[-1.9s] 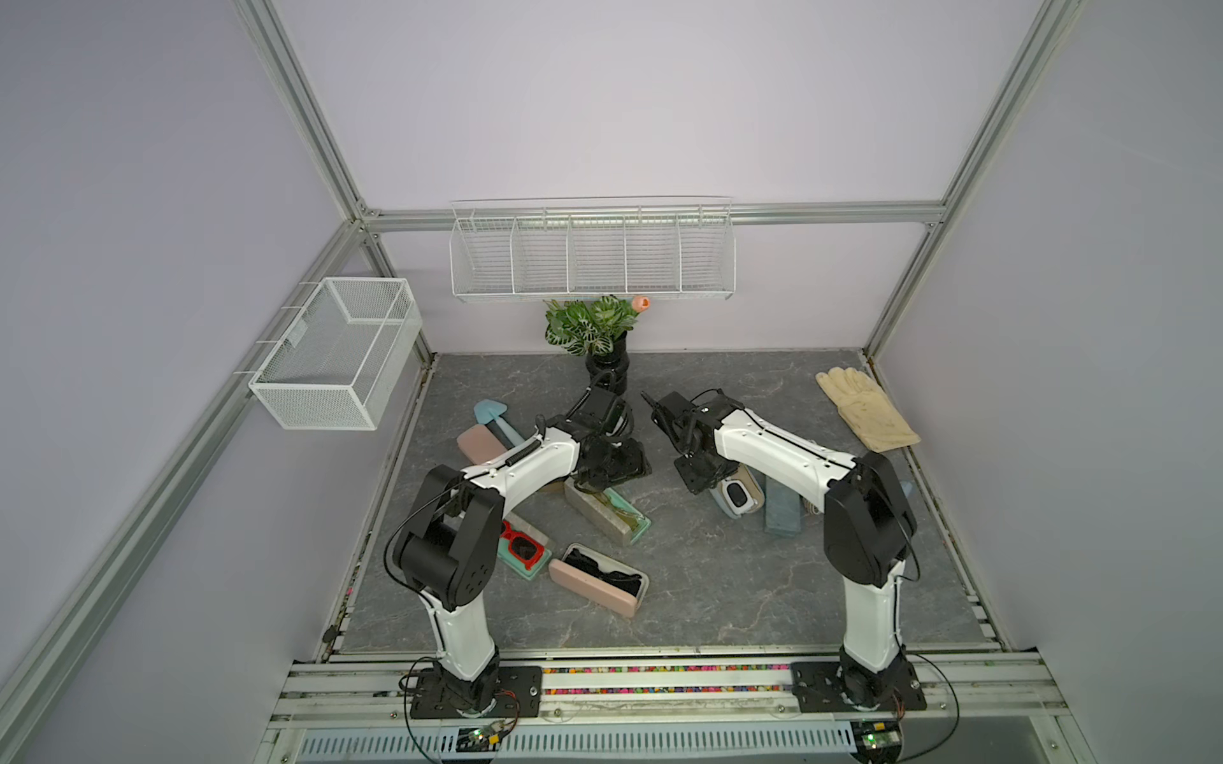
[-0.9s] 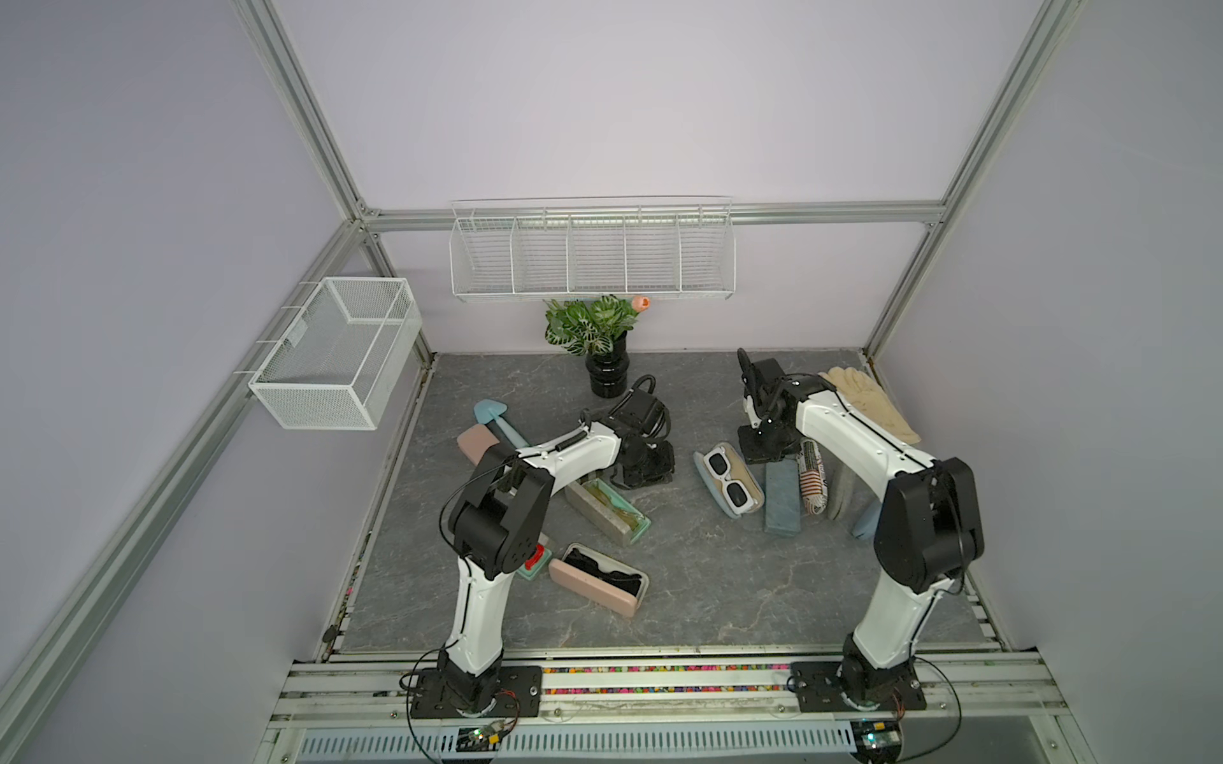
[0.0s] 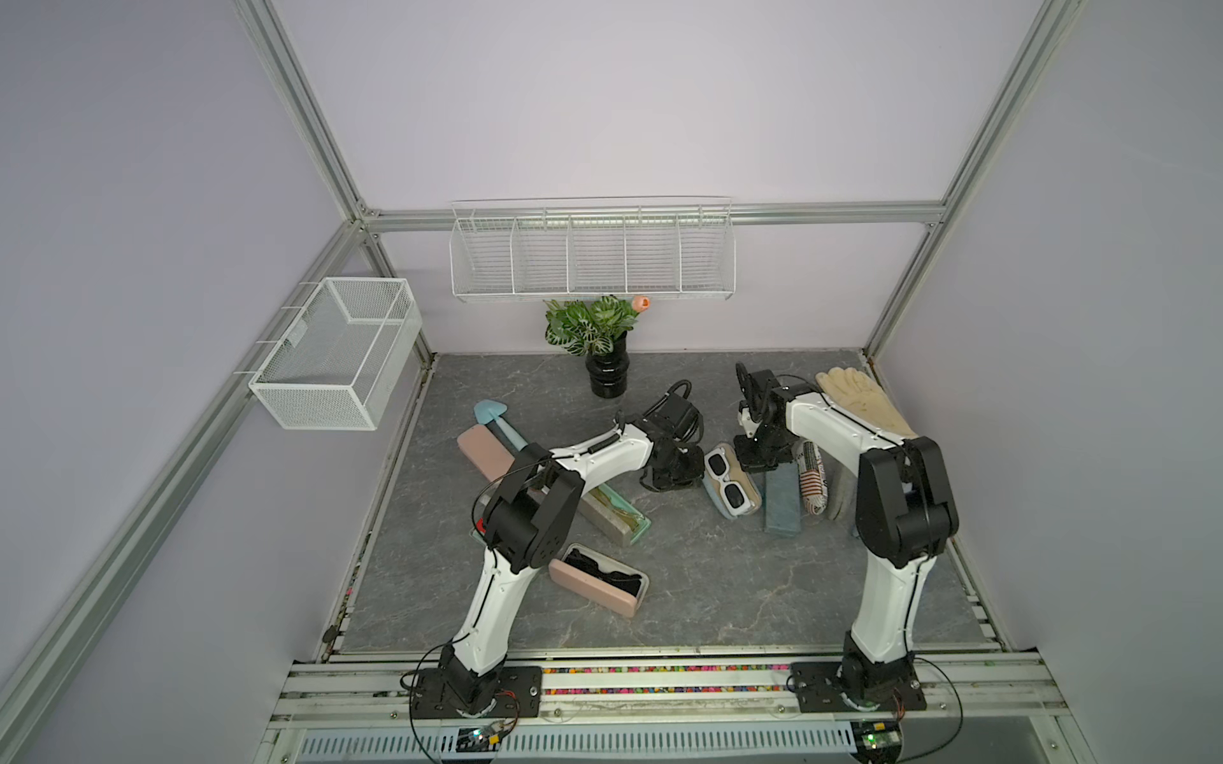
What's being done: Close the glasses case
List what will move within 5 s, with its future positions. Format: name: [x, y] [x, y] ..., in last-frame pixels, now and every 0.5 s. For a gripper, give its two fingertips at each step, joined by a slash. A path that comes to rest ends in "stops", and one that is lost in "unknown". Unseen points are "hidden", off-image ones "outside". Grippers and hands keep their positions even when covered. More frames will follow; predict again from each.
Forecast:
blue glasses case with white sunglasses: [730, 481] [723, 483] [715, 486] [710, 488] [712, 488] [717, 485] [717, 485] [722, 479] [741, 447] [753, 440] [752, 438]
robot's left gripper: [699, 486]/[700, 486] [700, 492]/[700, 492] [696, 492]/[697, 492] [697, 490]/[698, 490] [701, 487]/[702, 487] [700, 485]/[701, 485] [675, 477]/[675, 477] [656, 465]/[657, 465] [636, 467]/[636, 467] [625, 466]/[626, 466] [616, 461]/[617, 461]
robot's right gripper: [749, 471]/[752, 471] [743, 486]/[747, 486] [734, 486]/[739, 486] [716, 489]/[721, 489] [719, 482]/[730, 482] [723, 473]/[746, 472] [707, 484]/[737, 482] [710, 493]/[727, 491] [728, 454]/[742, 453] [746, 446]/[766, 446] [738, 435]/[765, 432]

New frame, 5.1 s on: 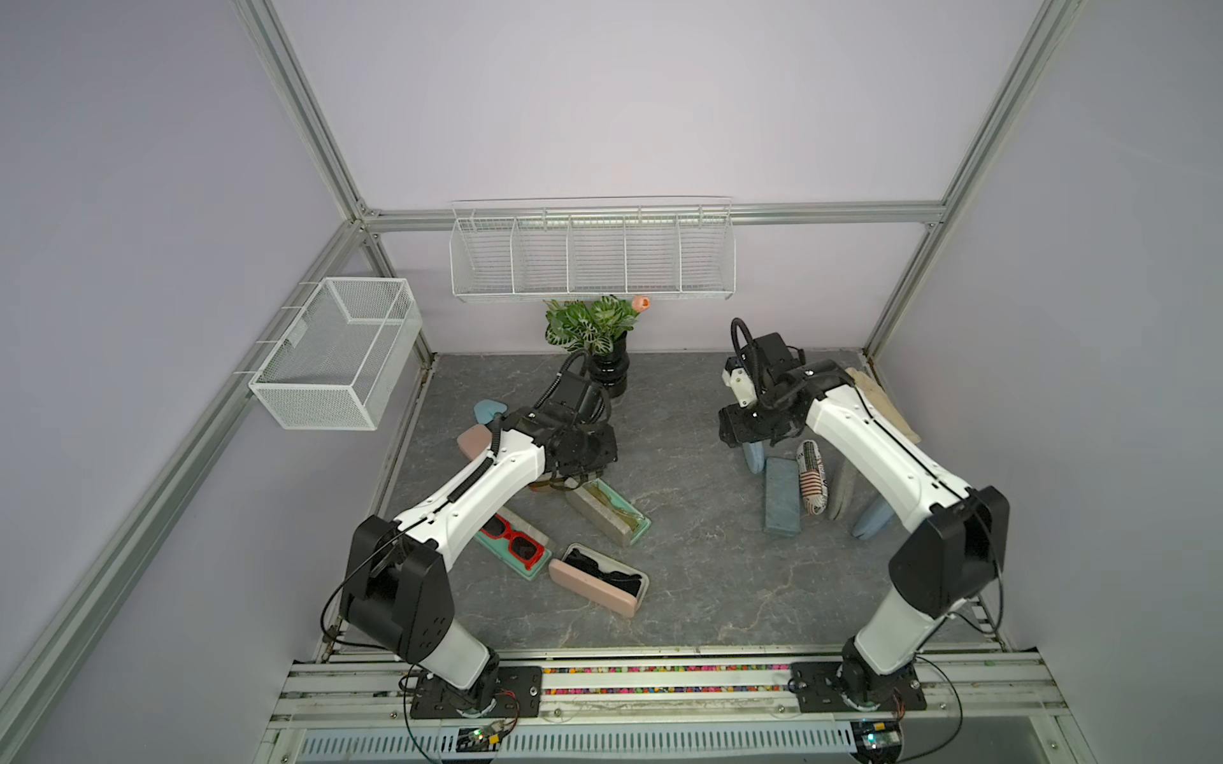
gray glasses case with mint lining: [608, 510] [608, 510] [608, 510] [617, 506] [627, 501] [661, 488] [679, 480] stops
robot's left gripper: [607, 458]/[607, 458] [558, 465]/[559, 465] [554, 469]/[555, 469] [550, 471]/[551, 471] [555, 472]/[556, 471] [563, 470]/[563, 470] [580, 475]/[580, 475] [613, 472]/[614, 472] [652, 474]/[653, 474] [665, 474]/[666, 474] [669, 473]/[670, 473]
robot's right gripper: [721, 437]/[748, 431] [624, 521]/[646, 502] [597, 532]/[617, 511] [605, 528]/[613, 521] [618, 524]/[623, 519] [657, 506]/[664, 503] [667, 493]/[676, 491] [665, 491]/[688, 485] [723, 476]/[725, 476] [715, 490]/[717, 490] [702, 493]/[705, 493]

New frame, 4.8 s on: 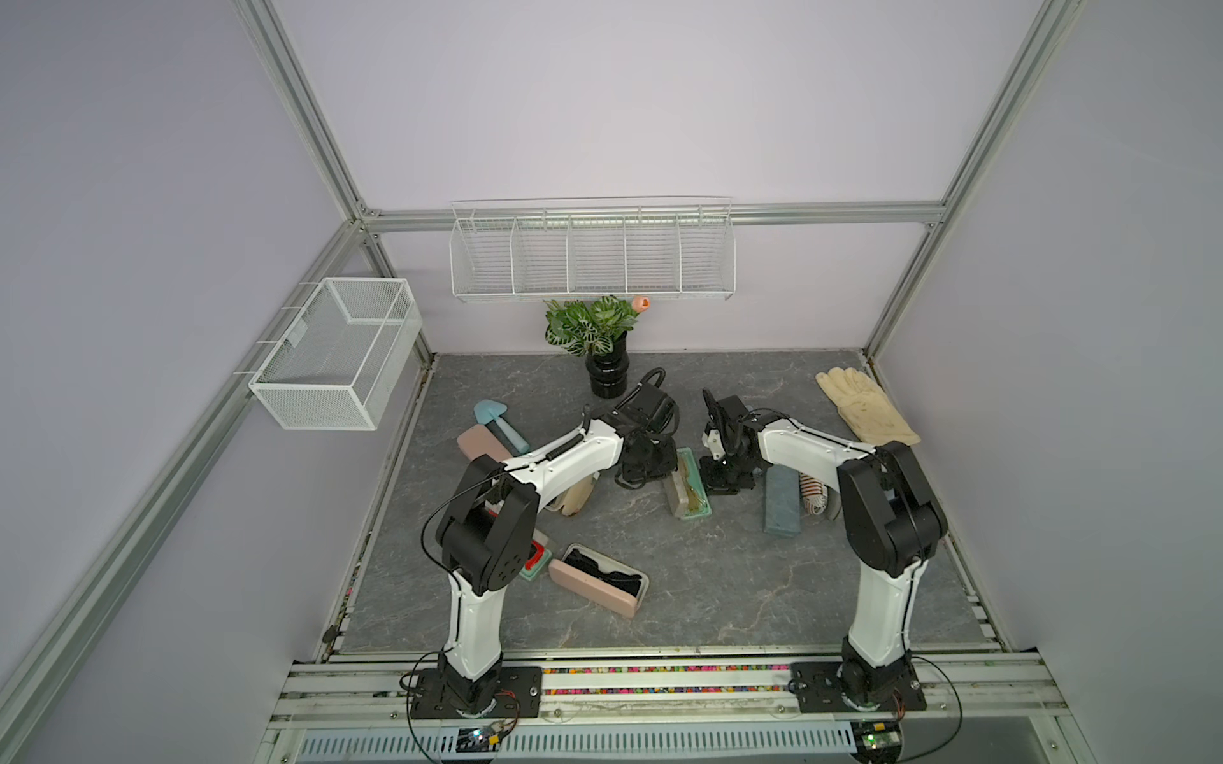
gray glasses case with mint lining: [688, 483] [681, 481] [678, 479] [678, 479] [678, 479] [682, 476] [720, 456] stops
robot's left gripper: [667, 475]/[667, 474] [677, 475]/[677, 475] [677, 479]/[678, 479] [607, 458]/[653, 445] [564, 467]/[611, 450] [552, 472]/[599, 455] [542, 478]/[589, 460] [530, 480]/[576, 461] [544, 477]/[572, 468] [540, 474]/[563, 467] [544, 480]/[560, 475]
robot's right gripper: [705, 493]/[709, 493] [696, 493]/[699, 493] [696, 484]/[709, 485] [667, 487]/[708, 482] [658, 494]/[699, 489] [666, 492]/[696, 487] [703, 470]/[734, 468] [706, 462]/[742, 458] [697, 465]/[734, 458] [696, 485]/[731, 479] [693, 487]/[728, 480]

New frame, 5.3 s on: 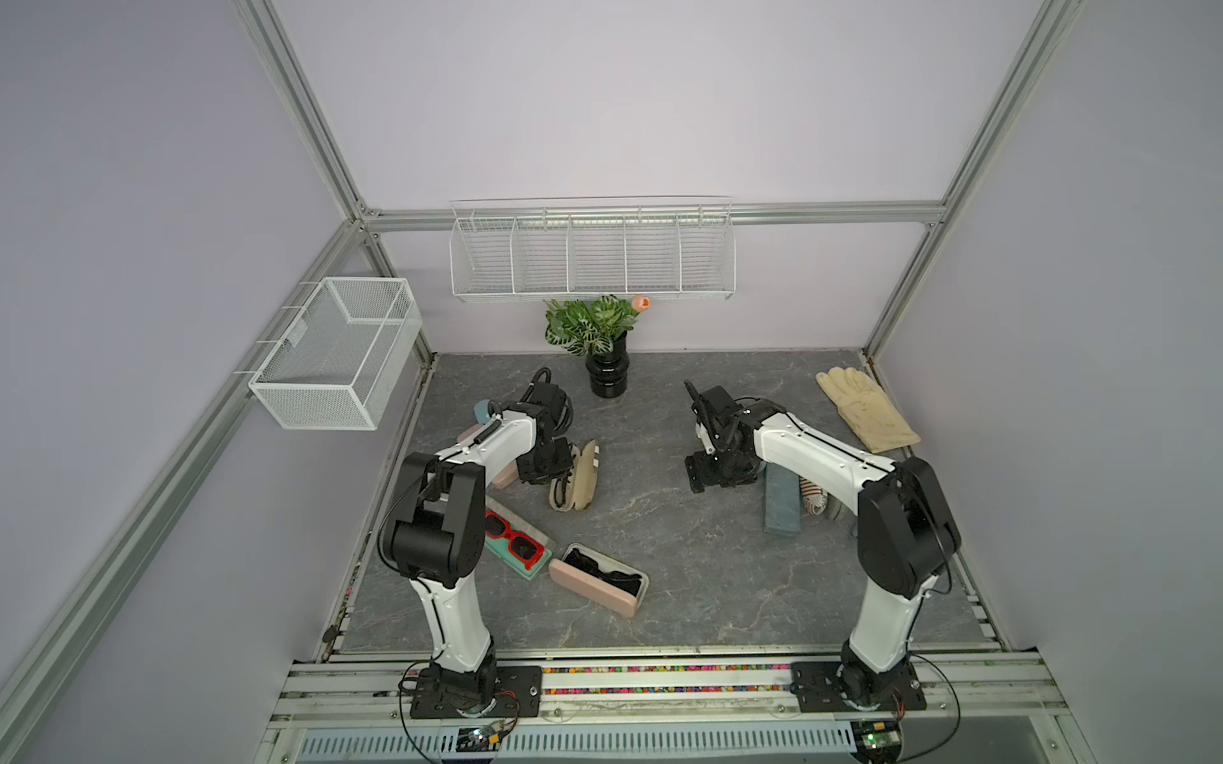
tan plaid glasses case: [575, 476] [593, 468] [638, 469] [660, 474] stops
robot's left gripper: [549, 480]/[558, 477] [560, 477]/[566, 475] [613, 473]/[618, 472] [635, 481]/[641, 480] [635, 477]/[652, 472] [640, 451]/[641, 451] [630, 454]/[630, 454] [634, 467]/[634, 467] [642, 480]/[643, 479] [642, 474]/[643, 474] [653, 466]/[653, 466]
robot's right gripper: [693, 487]/[728, 481] [692, 489]/[727, 483] [697, 495]/[733, 490] [707, 494]/[743, 490] [708, 488]/[745, 484] [717, 473]/[727, 472] [710, 475]/[714, 475] [701, 481]/[706, 480] [691, 483]/[697, 482] [685, 483]/[692, 482] [673, 485]/[680, 484]

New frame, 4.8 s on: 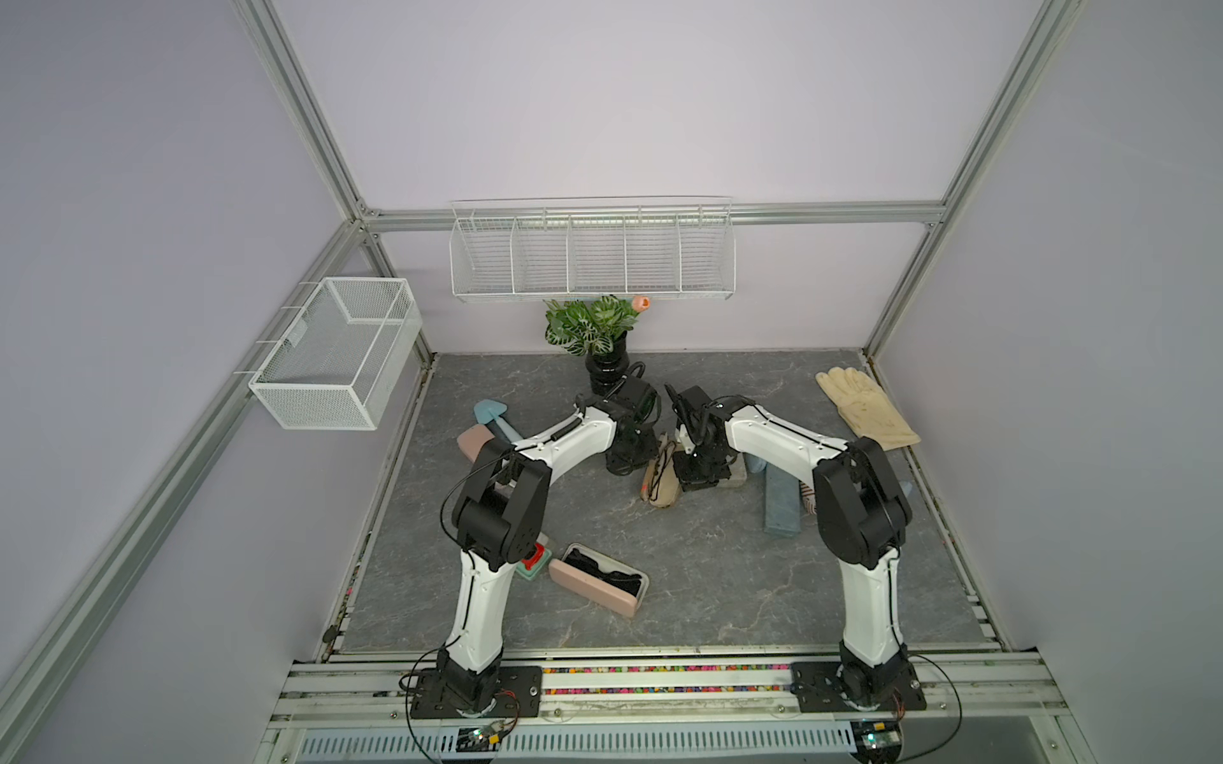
robot's right gripper: [682, 489]/[690, 488] [671, 482]/[679, 482] [683, 475]/[691, 474] [699, 491]/[711, 490] [703, 491]/[708, 491] [691, 491]/[696, 492] [684, 488]/[689, 489] [680, 479]/[685, 480] [668, 469]/[673, 471] [671, 470]/[686, 473] [667, 474]/[691, 475]

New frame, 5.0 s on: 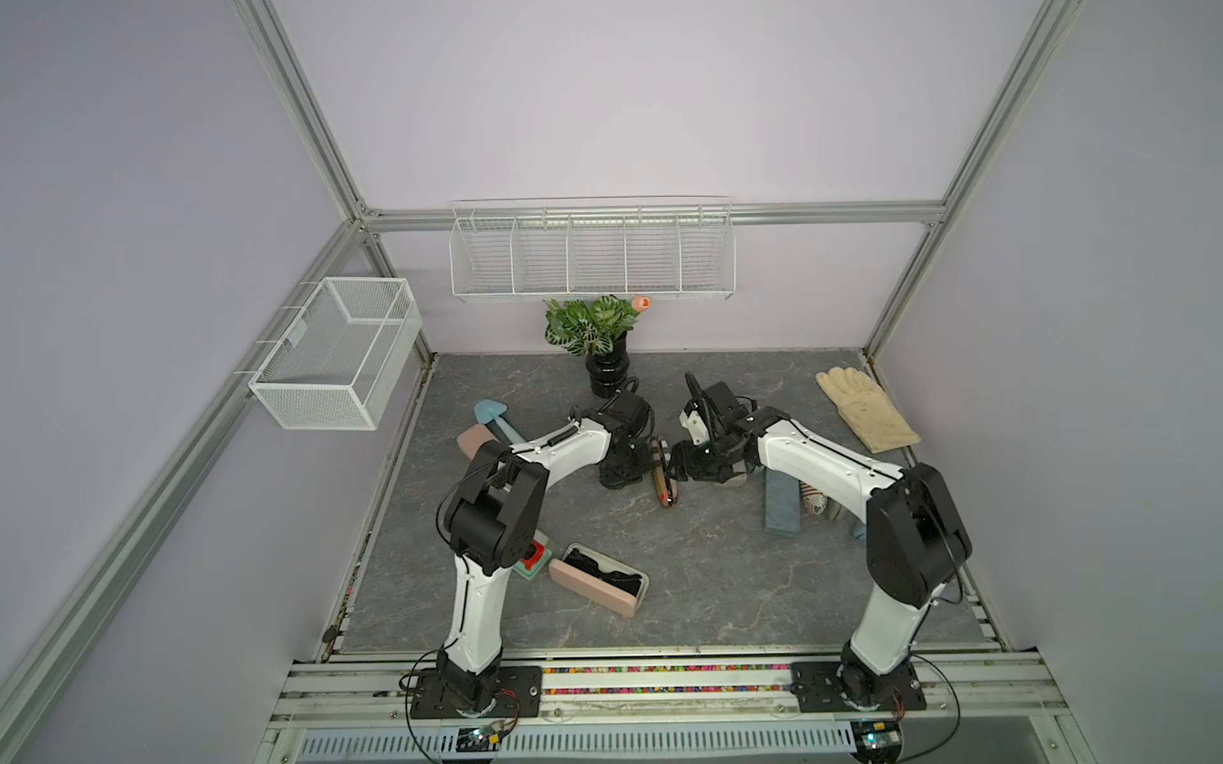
pink glasses case with black sunglasses: [600, 579] [600, 579] [600, 579] [600, 579] [600, 579] [600, 579] [600, 579] [600, 579] [623, 550] [610, 516] [606, 510]
robot's left gripper: [639, 481]/[640, 480] [620, 469]/[621, 469] [619, 473]/[620, 473] [621, 473]/[622, 473] [621, 470]/[622, 470] [580, 429]/[581, 429] [541, 447]/[542, 446] [540, 450]/[541, 450] [543, 453]/[544, 452] [555, 463]/[556, 463] [567, 472]/[567, 472]
robot's right gripper: [667, 474]/[691, 475] [655, 481]/[684, 480] [651, 483]/[666, 483] [643, 477]/[659, 484] [659, 476]/[683, 480] [633, 526]/[658, 510] [606, 604]/[626, 577] [603, 607]/[611, 596] [618, 578]/[622, 574] [591, 528]/[597, 526] [582, 524]/[607, 520]

